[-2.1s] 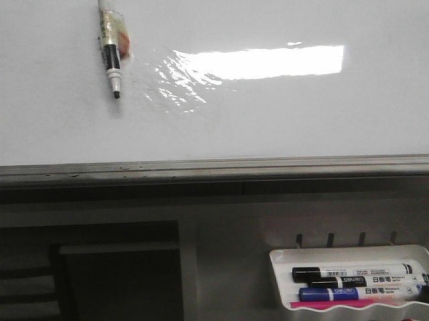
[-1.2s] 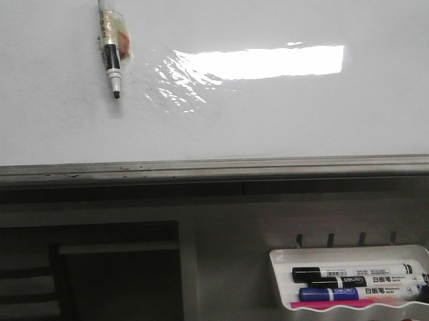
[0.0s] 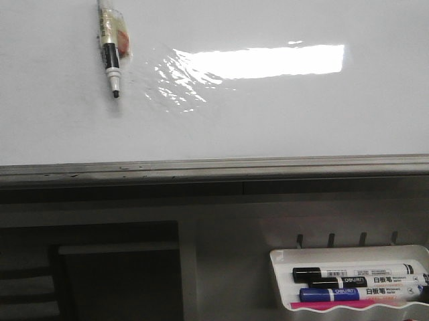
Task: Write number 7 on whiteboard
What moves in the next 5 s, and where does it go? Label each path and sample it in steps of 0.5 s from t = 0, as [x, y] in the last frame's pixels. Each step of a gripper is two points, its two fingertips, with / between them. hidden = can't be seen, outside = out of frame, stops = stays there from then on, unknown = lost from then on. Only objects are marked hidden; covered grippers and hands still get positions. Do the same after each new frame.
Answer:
black marker with taped red magnet: [113, 45] [113, 45] [113, 45] [113, 45] [114, 45] [120, 42] [147, 37] [230, 67] [236, 60] [241, 47] [268, 25]
left gripper: outside outside outside [85, 23]/[30, 44] [133, 57]/[86, 67] [125, 60]/[104, 60] [147, 61]/[124, 52] [207, 116]/[176, 93] [219, 108]/[186, 85] [235, 72]/[206, 52] outside
right gripper: outside outside outside outside outside outside outside [368, 9]/[395, 10] [275, 20]/[303, 46] [260, 13]/[285, 36] outside

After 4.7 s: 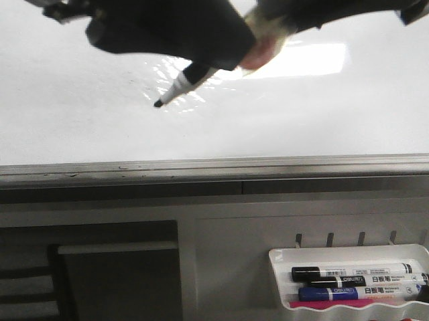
black marker with taped red magnet: [243, 41] [284, 15] [303, 10] [293, 20] [302, 26] [297, 46] [296, 50] [307, 44] [306, 42] [294, 38] [182, 26]
left gripper: [243, 55]/[214, 37] outside outside outside outside outside [143, 25]/[117, 7] [219, 71]/[192, 39] [280, 96]/[254, 60] [278, 87]/[253, 59] [189, 43]/[163, 32]
right gripper: [261, 8]/[285, 27] outside [325, 0]/[340, 1] [306, 6]/[323, 11] [311, 12]/[329, 20] [308, 29]/[327, 40] [314, 21]/[338, 33] [331, 8]/[358, 18] [334, 5]/[363, 15] [340, 15]/[356, 7] outside

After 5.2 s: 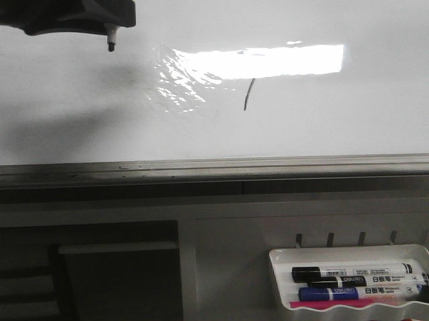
black marker with taped red magnet: [113, 19] [150, 54] [155, 53] stops
left gripper: [133, 16]/[107, 15] [161, 82]/[137, 82] [179, 68]/[130, 81] outside outside outside outside outside outside outside outside

